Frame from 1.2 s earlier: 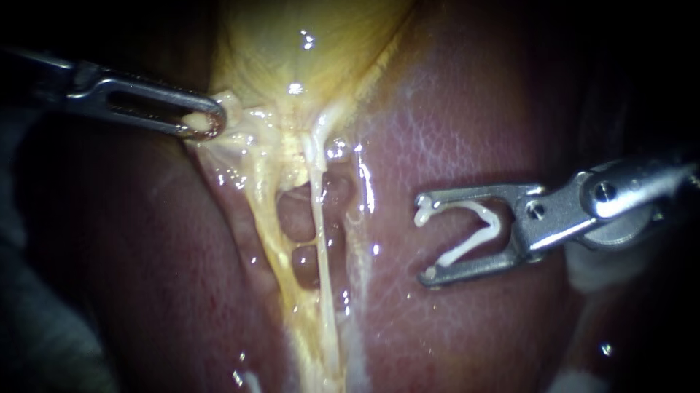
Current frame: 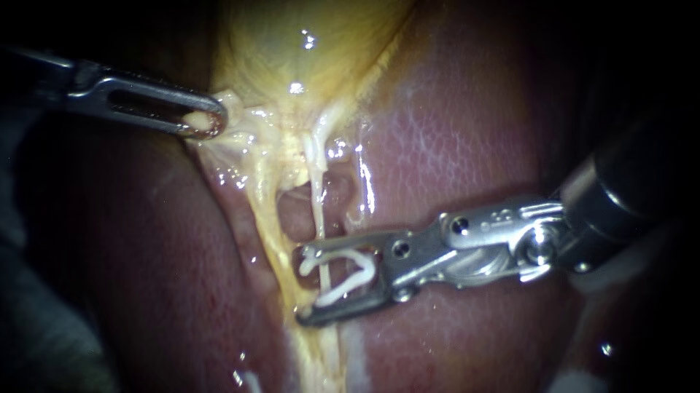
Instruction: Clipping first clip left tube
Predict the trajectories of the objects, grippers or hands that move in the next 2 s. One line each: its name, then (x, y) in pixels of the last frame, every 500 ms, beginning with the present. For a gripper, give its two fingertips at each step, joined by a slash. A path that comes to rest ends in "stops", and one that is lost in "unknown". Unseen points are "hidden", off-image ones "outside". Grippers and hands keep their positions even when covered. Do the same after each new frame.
white surgical clip: (337, 278) (318, 275) (300, 272) (277, 288) (276, 306)
right gripper: (296, 253)/(299, 318) (281, 251)/(280, 312) (266, 248)/(262, 307) (245, 263)/(240, 326) (240, 285)/(240, 344)

